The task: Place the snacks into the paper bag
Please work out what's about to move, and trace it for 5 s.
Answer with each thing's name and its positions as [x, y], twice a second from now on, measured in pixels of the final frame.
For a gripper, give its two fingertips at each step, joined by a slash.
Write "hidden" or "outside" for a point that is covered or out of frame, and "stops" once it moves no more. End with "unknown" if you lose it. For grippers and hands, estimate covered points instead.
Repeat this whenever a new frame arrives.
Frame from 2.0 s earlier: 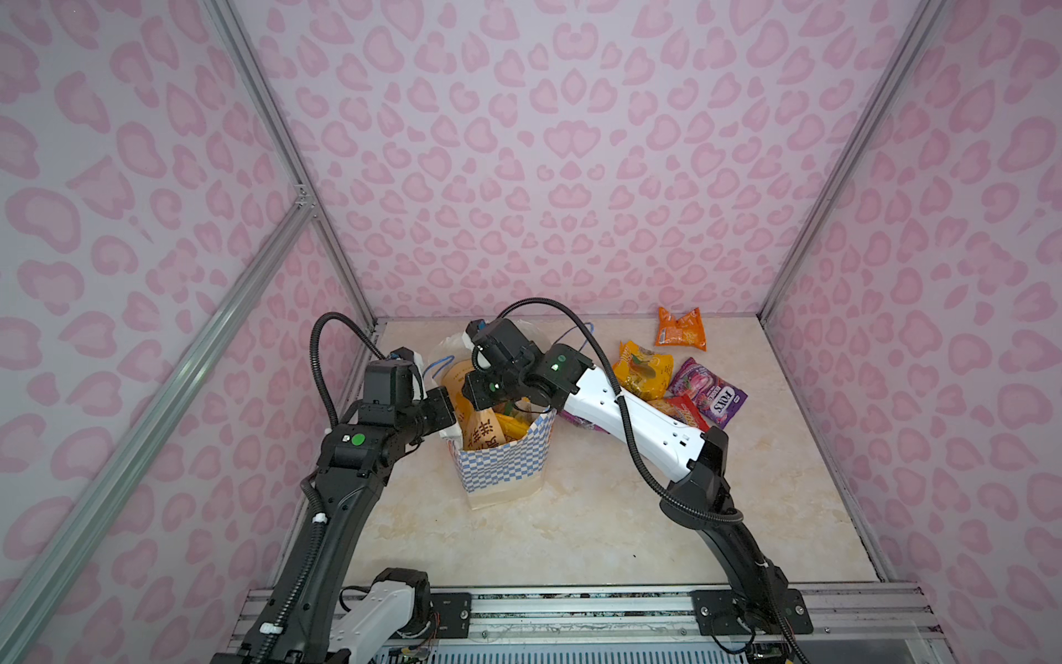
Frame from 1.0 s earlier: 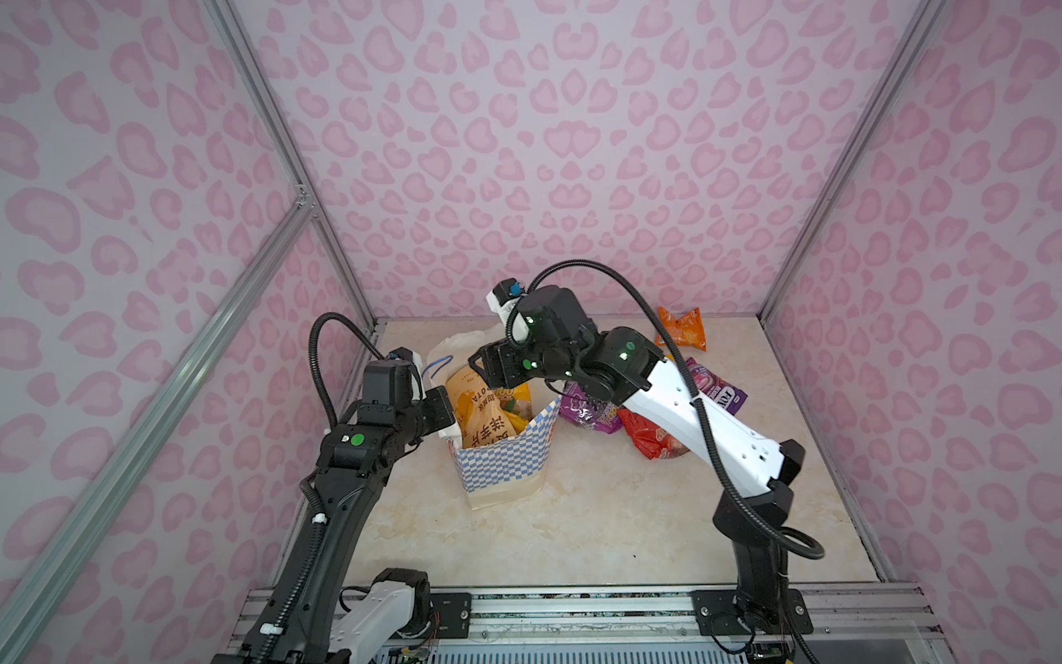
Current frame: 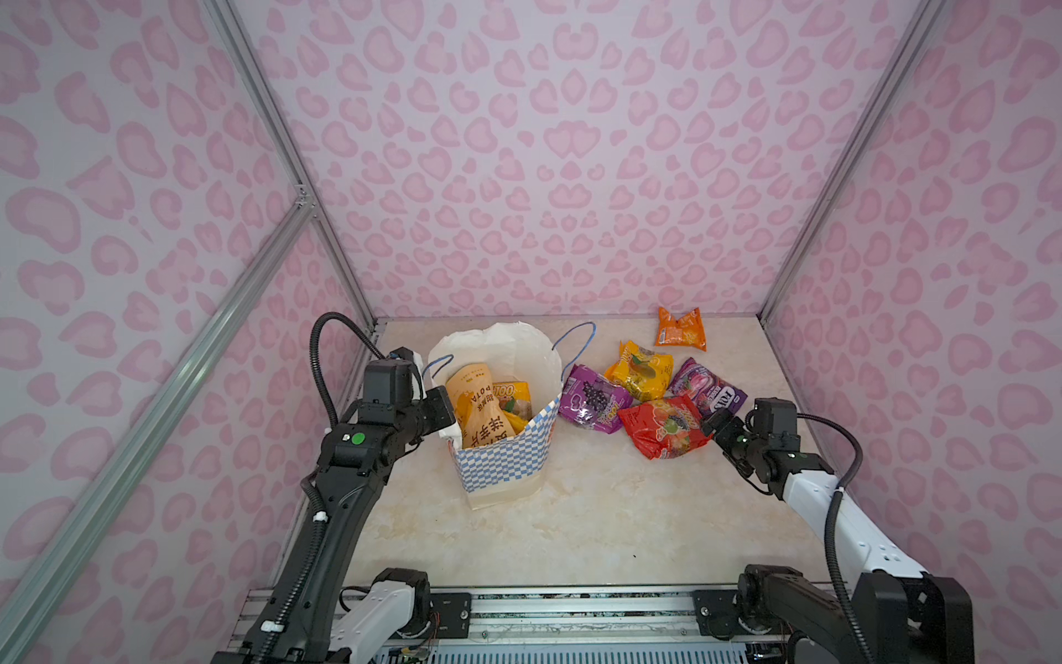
red snack packet: [664, 427] [664, 427] [659, 425] [657, 423] [654, 421] [651, 420] [652, 425] [669, 409] [669, 368] [611, 326] [524, 318]
right gripper: [704, 422]/[717, 440] [690, 422]/[707, 445] [684, 422]/[699, 443] [670, 408]/[690, 433] [661, 408]/[681, 430] [657, 411]/[673, 426] [662, 417]/[670, 425] [678, 401]/[682, 408] [677, 364]/[681, 371] [619, 321]/[623, 329] [527, 309]/[531, 316]

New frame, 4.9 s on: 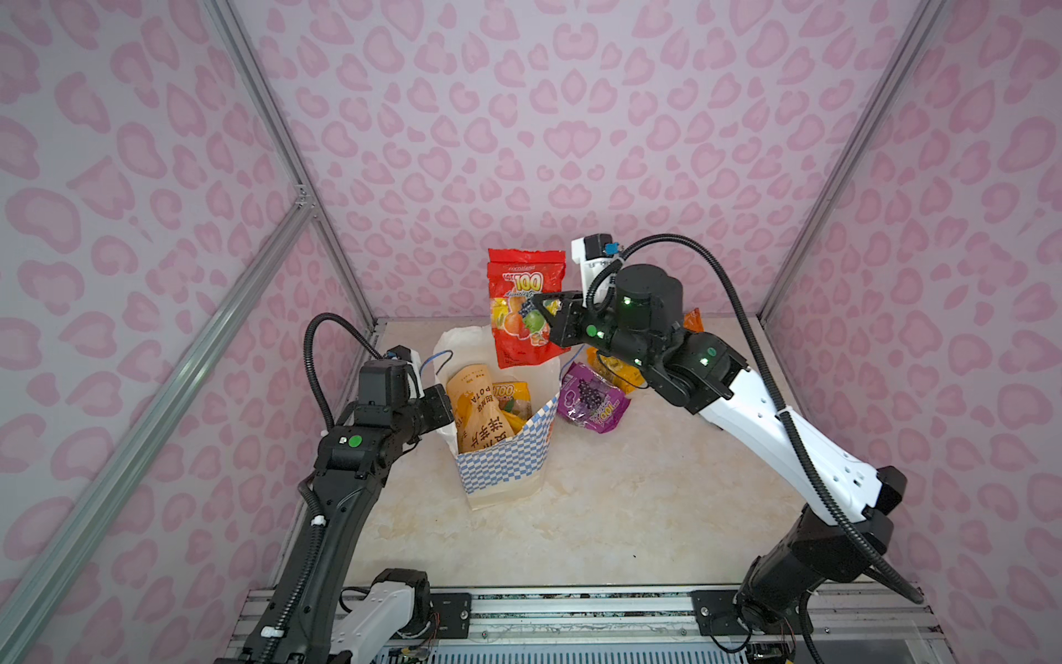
red snack packet: [526, 307] [516, 364] [516, 382] [507, 394] [498, 404] [488, 413] stops
right gripper: [533, 299]/[536, 305] [506, 352]/[509, 360] [503, 375]/[508, 382] [495, 390]/[501, 397] [487, 399]/[493, 407] [480, 408]/[486, 417] [475, 397]/[488, 411] [490, 375]/[507, 399] [604, 370]/[614, 395] [633, 392]/[647, 411] [615, 398]/[635, 416]

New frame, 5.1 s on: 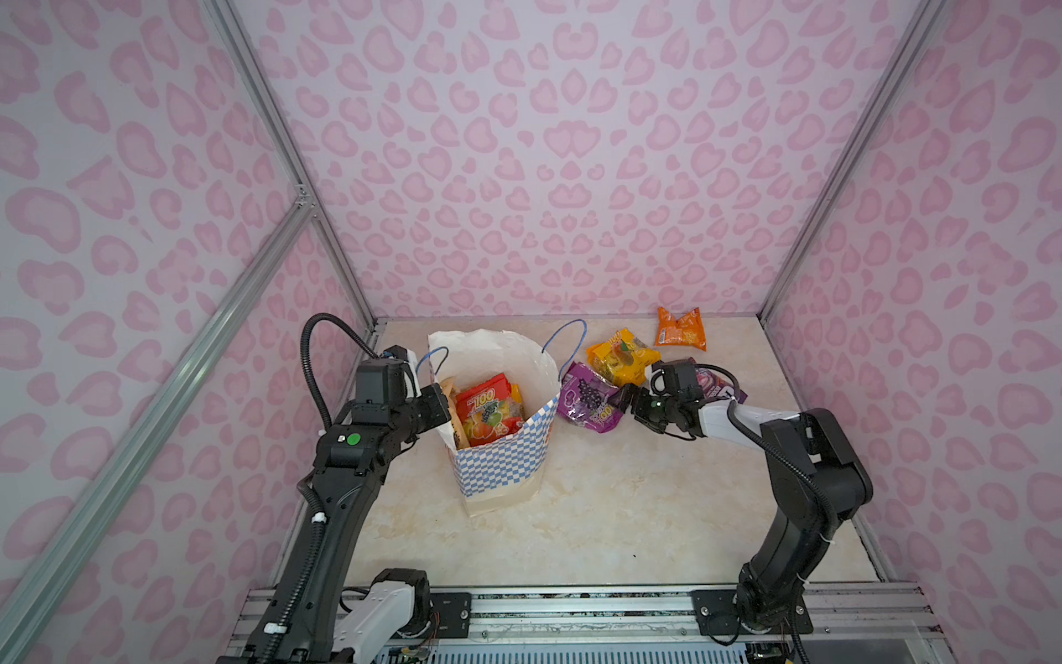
purple grape snack packet: [591, 398] [586, 395] [579, 392] [580, 397] [595, 394] [619, 369] [599, 335] [533, 332] [499, 349] [491, 395] [483, 412]
right gripper: [611, 398]/[632, 417] [587, 388]/[604, 408] [582, 390]/[591, 400] [587, 392]/[592, 399] [604, 386]/[607, 391] [629, 363]/[632, 369] [614, 331]/[617, 338] [548, 328]/[551, 335] [509, 339]/[513, 345] [499, 378]/[503, 385] [489, 398]/[494, 405]

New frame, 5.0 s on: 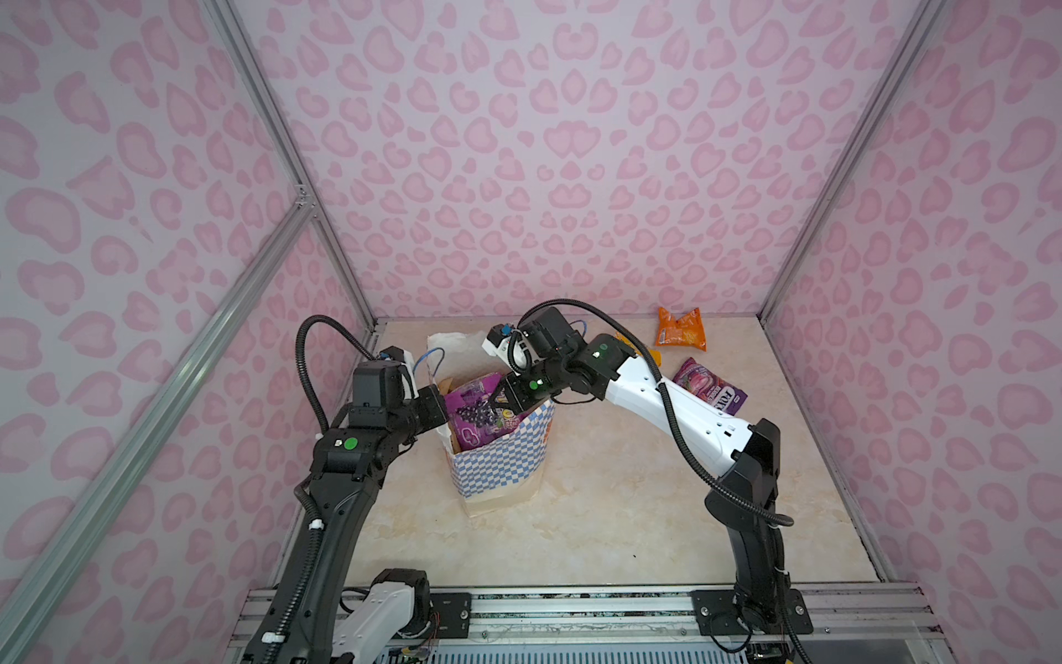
blue checkered paper bag: [498, 420] [498, 420] [498, 420] [498, 420] [498, 420] [497, 419] [531, 416] [574, 414] stops
tan snack pouch: [460, 422] hidden hidden hidden hidden hidden hidden [534, 408] stops
purple grape snack packet: [483, 412] [480, 418] [481, 420] [484, 419] [484, 415] [482, 414] [521, 412] [568, 415] stops
left gripper: [445, 408]/[446, 415] [445, 410]/[446, 417] [445, 410]/[446, 417] [445, 410]/[446, 417] [445, 410]/[447, 416] [447, 405]/[449, 412] [467, 379]/[468, 386] [486, 357]/[486, 363] [483, 359]/[483, 365] [470, 371]/[472, 378] [459, 380]/[461, 386]
right gripper: [489, 398]/[494, 405] [489, 408]/[496, 414] [487, 404]/[501, 419] [492, 374]/[512, 397] [556, 342]/[562, 366] [555, 336]/[559, 346] [586, 337]/[590, 342] [622, 341]/[626, 346] [630, 335]/[636, 347] [651, 323]/[660, 352] [682, 321]/[687, 352]

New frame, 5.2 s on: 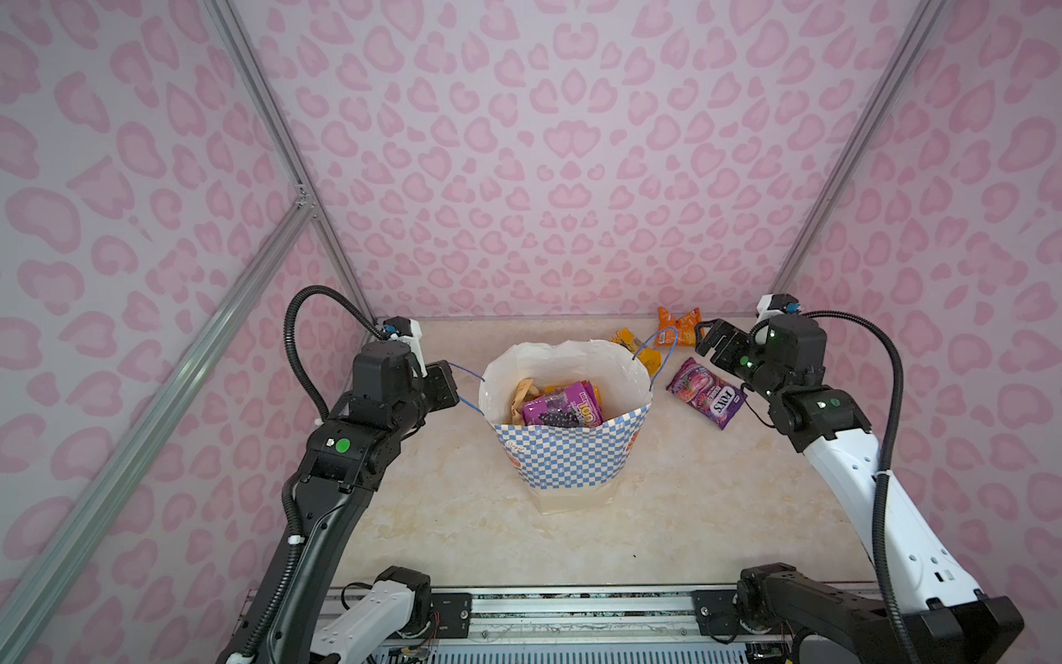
yellow mango snack packet: [624, 360] [624, 360] [624, 360] [623, 359] [626, 359] [642, 367] [672, 369] [708, 353] [671, 321] [580, 338] [570, 363]
right gripper: [699, 324]/[699, 350] [660, 339]/[670, 359] [642, 350]/[658, 370] [639, 356]/[653, 373] [642, 359]/[651, 371] [653, 361]/[657, 367] [680, 360]/[683, 367] [722, 347]/[726, 355] [687, 318]/[692, 328] [593, 331]/[598, 341] [578, 356]/[582, 365]

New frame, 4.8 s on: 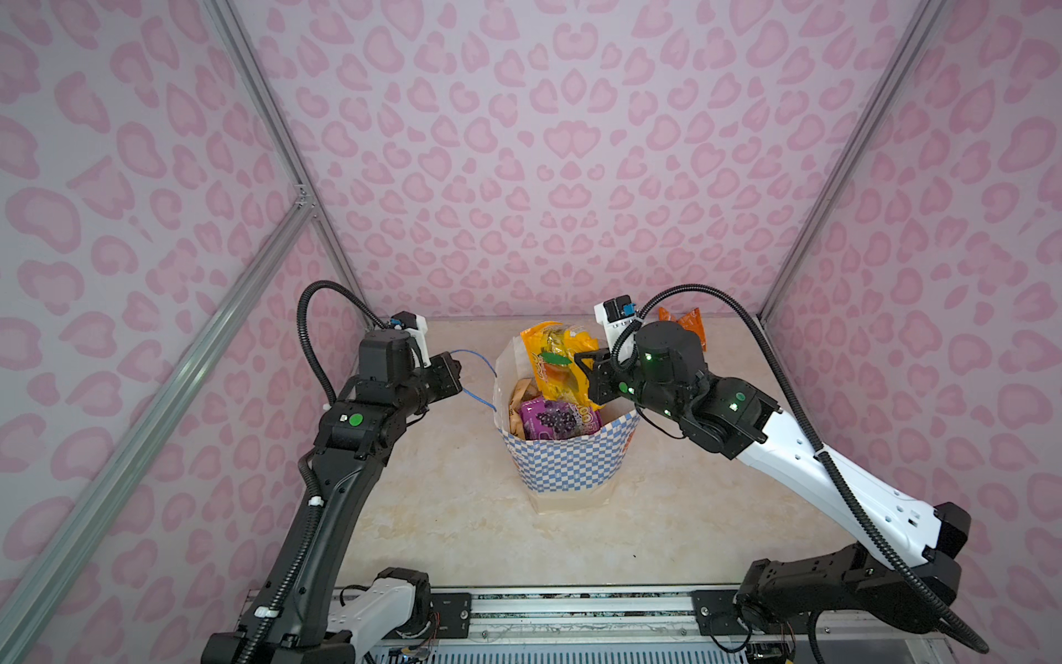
right gripper: [574, 355]/[579, 364] [583, 358]/[587, 366] [577, 375]/[582, 383] [569, 390]/[576, 397] [564, 393]/[571, 400] [558, 393]/[567, 400] [547, 391]/[561, 401] [539, 382]/[559, 399] [546, 352]/[563, 370] [551, 371]/[565, 384] [548, 364]/[564, 383]

